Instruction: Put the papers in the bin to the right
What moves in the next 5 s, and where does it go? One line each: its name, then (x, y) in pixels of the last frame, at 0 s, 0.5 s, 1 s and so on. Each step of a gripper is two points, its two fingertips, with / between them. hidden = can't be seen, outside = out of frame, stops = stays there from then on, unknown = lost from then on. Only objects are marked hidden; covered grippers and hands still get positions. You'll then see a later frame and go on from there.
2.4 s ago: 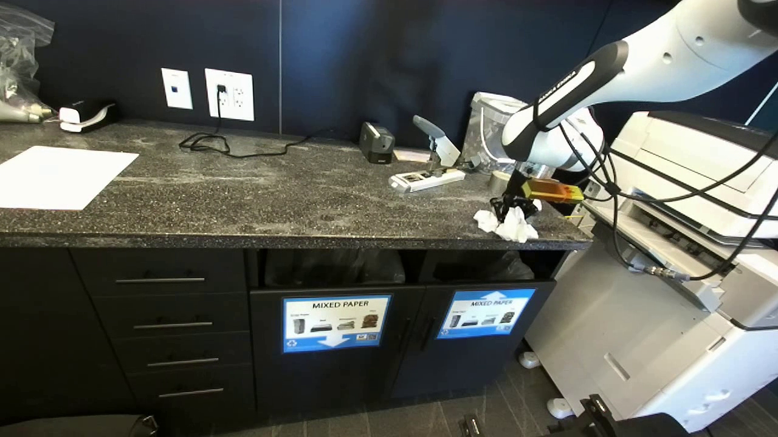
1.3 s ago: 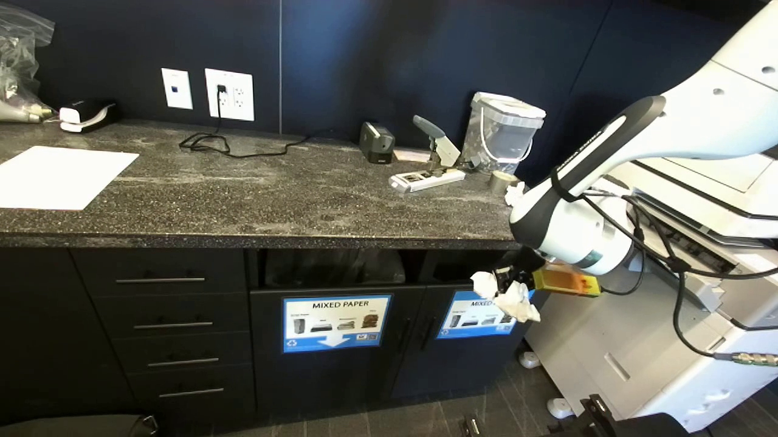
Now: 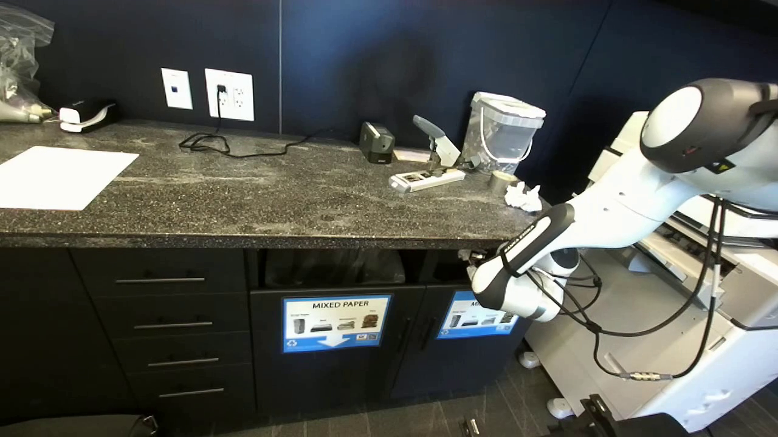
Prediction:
gripper: (476, 264)/(474, 264) (479, 267)/(477, 266) (479, 262)/(478, 261) (475, 257)/(473, 255) (477, 263)/(462, 254) (479, 269)/(457, 259) (490, 261)/(466, 253) (491, 269)/(467, 265) (510, 264)/(484, 264) (524, 230)/(493, 229) (536, 187)/(504, 183)

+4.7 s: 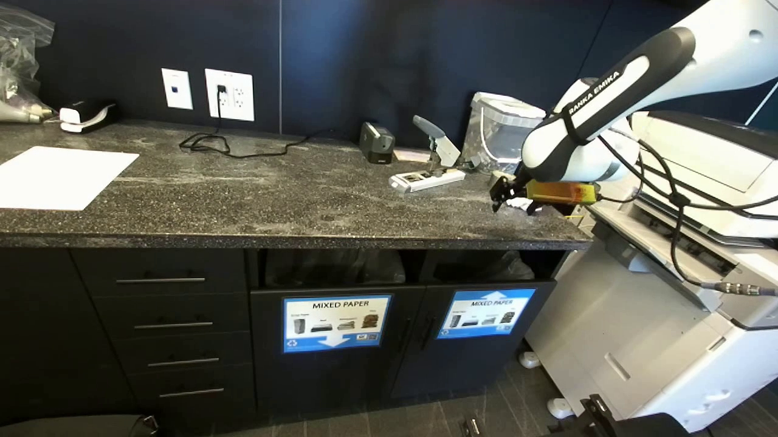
gripper: (527, 212)/(495, 210) (537, 182)/(506, 178) (531, 186)/(501, 180) (534, 185)/(505, 180) (538, 190)/(508, 186) (542, 198)/(513, 192) (539, 199)/(513, 194) (530, 197)/(520, 195) (526, 197)/(524, 197) (522, 199)/(520, 199) (521, 204)/(519, 204)

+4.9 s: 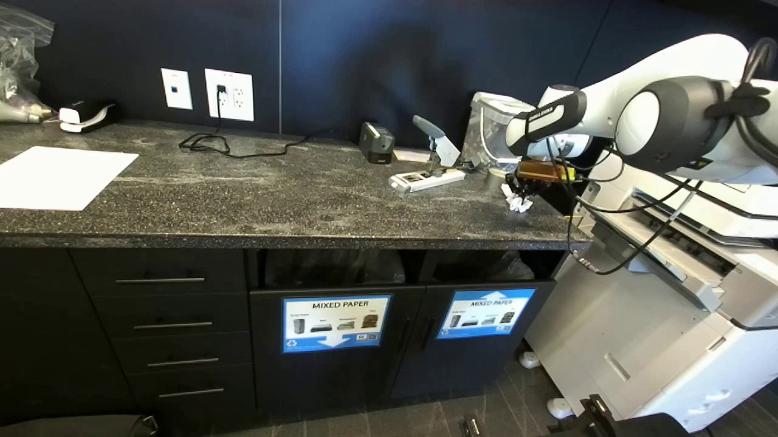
small crumpled white paper: (517, 199) (514, 207) (514, 217) (516, 231) (506, 285) (497, 287) (489, 281) (484, 277) (486, 273) (486, 264) (481, 265)
gripper: (521, 202)/(519, 202) (519, 211)/(517, 211) (519, 223)/(517, 223) (522, 238)/(519, 237) (511, 296)/(509, 295) (491, 293)/(489, 292) (483, 289)/(481, 289) (479, 284)/(477, 283) (482, 279)/(480, 278) (487, 262)/(486, 261) (483, 265)/(482, 263)

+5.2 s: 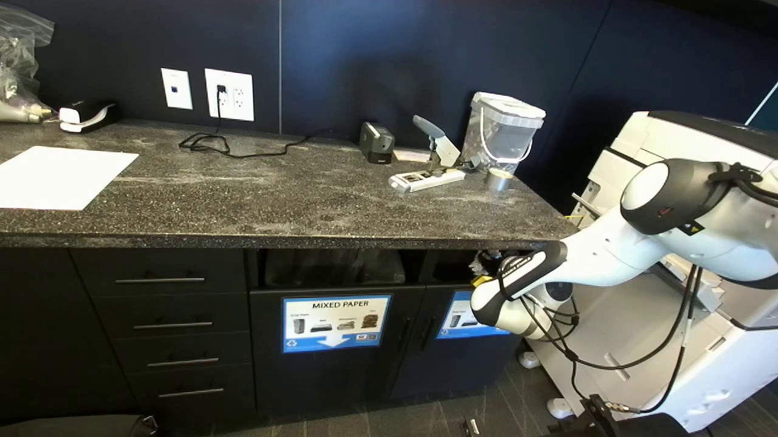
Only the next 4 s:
gripper: (482, 265)/(480, 263) (480, 267)/(467, 256) (482, 271)/(460, 263) (491, 267)/(468, 266) (510, 262)/(484, 262) (539, 271)/(506, 273) (566, 272)/(523, 269) (617, 242)/(566, 239) (655, 206)/(599, 204)

